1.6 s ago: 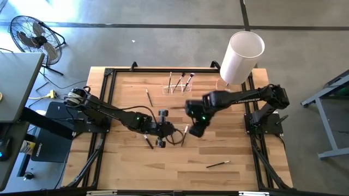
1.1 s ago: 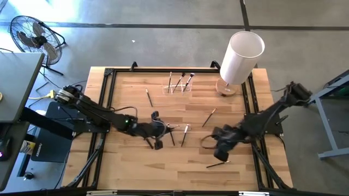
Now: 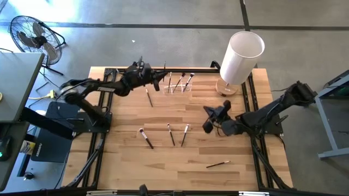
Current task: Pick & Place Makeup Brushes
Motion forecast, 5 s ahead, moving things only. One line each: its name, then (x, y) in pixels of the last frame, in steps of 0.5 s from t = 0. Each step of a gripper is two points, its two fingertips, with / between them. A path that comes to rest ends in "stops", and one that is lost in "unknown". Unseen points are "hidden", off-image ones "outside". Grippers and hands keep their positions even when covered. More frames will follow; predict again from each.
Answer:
slim black makeup brush: (164, 72) (167, 74) (168, 76) (168, 79) (168, 83) stops
robot's left gripper: (168, 72)/(168, 72) (172, 74)/(172, 75) (170, 75)/(171, 76) (171, 78)/(171, 79) (170, 79)/(172, 82) (176, 70)/(178, 74) (183, 95)/(183, 96) (169, 124)/(169, 124) (153, 123)/(153, 123) (140, 112)/(140, 112) (132, 108)/(132, 108)
robot's right gripper: (204, 107)/(204, 107) (201, 100)/(201, 100) (201, 100)/(201, 100) (200, 102)/(200, 102) (200, 101)/(200, 101) (199, 104)/(199, 104) (196, 119)/(196, 119) (196, 120)/(196, 120) (193, 117)/(193, 117) (209, 110)/(209, 110) (218, 107)/(221, 108)

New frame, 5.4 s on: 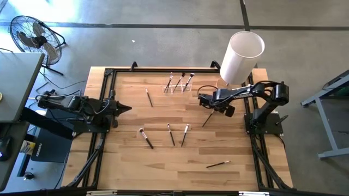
slim black makeup brush: (209, 118) (207, 117) (195, 102) (182, 81) (179, 80) stops
robot's left gripper: (132, 108)/(132, 108) (132, 108)/(132, 108) (132, 107)/(132, 107) (131, 102)/(131, 102) (130, 98)/(130, 98) (130, 99)/(130, 100) (130, 94)/(133, 100) (140, 87)/(145, 91) (158, 96)/(163, 98) (142, 112)/(148, 112) (141, 124)/(146, 123)
robot's right gripper: (215, 107)/(219, 109) (214, 109)/(214, 109) (196, 92)/(196, 92) (183, 56)/(183, 56) (176, 62)/(176, 62) (175, 72)/(177, 70) (190, 84)/(192, 82) (207, 104)/(208, 102) (214, 108)/(215, 105) (217, 108)/(218, 105) (217, 111)/(218, 108)

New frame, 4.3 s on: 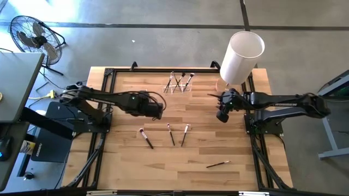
thick black makeup brush: (147, 139) (147, 139) (147, 139) (147, 139) (147, 137) (151, 129) (156, 113) (162, 95) (167, 77) (168, 81) (168, 82)
robot's left gripper: (147, 107)/(152, 107) (141, 119)/(147, 119) (137, 129)/(143, 127) (138, 131)/(144, 129) (141, 130)/(144, 129) (146, 122)/(147, 122) (172, 80)/(172, 80) (171, 62)/(171, 62) (170, 69)/(170, 69) (170, 70)/(172, 73) (171, 64)/(174, 69)
robot's right gripper: (216, 107)/(217, 104) (217, 110)/(219, 108) (217, 111)/(218, 109) (216, 111)/(218, 108) (216, 110)/(217, 108) (214, 109)/(215, 107) (211, 105)/(213, 102) (207, 97)/(209, 95) (209, 89)/(211, 87) (208, 89)/(210, 87) (206, 94)/(207, 92)

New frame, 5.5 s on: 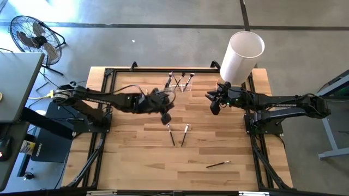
black and silver makeup brush: (185, 136) (185, 136) (185, 136) (185, 136) (185, 136) (185, 136) (188, 125) (192, 107) (189, 92) (185, 79) (184, 81)
robot's left gripper: (174, 103)/(175, 105) (163, 114)/(163, 114) (139, 108)/(139, 108) (130, 106)/(130, 106) (130, 107)/(130, 107) (130, 108)/(130, 108) (130, 108)/(130, 108) (130, 108)/(130, 108) (130, 104)/(130, 104) (129, 96)/(129, 96) (134, 96)/(134, 96)
robot's right gripper: (205, 95)/(207, 93) (203, 100)/(203, 100) (188, 100)/(188, 100) (188, 113)/(190, 112) (187, 124)/(191, 124) (187, 125)/(190, 125) (187, 124)/(187, 124) (192, 97)/(192, 97) (185, 66)/(185, 66) (182, 72)/(182, 72) (186, 70)/(188, 67)

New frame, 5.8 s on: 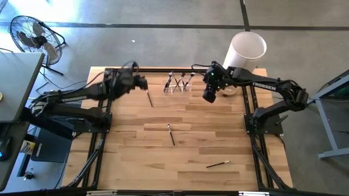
small fine-tipped makeup brush: (149, 97) (149, 97) (149, 97) (149, 97) (149, 98) (148, 97) (151, 88) (160, 81) (162, 85) stops
robot's left gripper: (140, 75)/(145, 76) (139, 86)/(145, 84) (140, 87)/(147, 86) (141, 89)/(147, 89) (145, 91)/(145, 91) (147, 86)/(147, 86) (151, 74)/(151, 74) (158, 72)/(158, 72) (153, 71)/(153, 71) (152, 86)/(152, 86) (153, 87)/(154, 89)
robot's right gripper: (204, 91)/(206, 87) (204, 94)/(207, 90) (203, 93)/(205, 89) (203, 92)/(206, 88) (203, 92)/(205, 88) (203, 92)/(205, 88) (202, 92)/(204, 88) (200, 105)/(203, 102) stops

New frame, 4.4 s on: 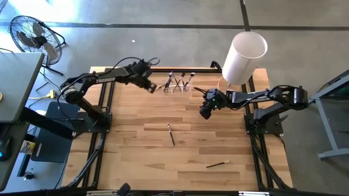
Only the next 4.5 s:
small fine-tipped makeup brush: (162, 86) (161, 87) (160, 87) (160, 87) (160, 87) (154, 102) (156, 107) (159, 109) stops
robot's left gripper: (151, 85)/(151, 85) (153, 87)/(153, 88) (152, 88)/(154, 92) (155, 88)/(157, 92) (149, 97)/(149, 97) (142, 110)/(142, 110) (146, 113)/(146, 113) (146, 111)/(148, 113) (148, 115)/(150, 118) (147, 117)/(149, 120)
robot's right gripper: (200, 107)/(202, 104) (199, 105)/(202, 102) (198, 102)/(201, 100) (198, 102)/(201, 100) (197, 105)/(200, 102) (196, 108)/(198, 104) (191, 105)/(192, 100) stops

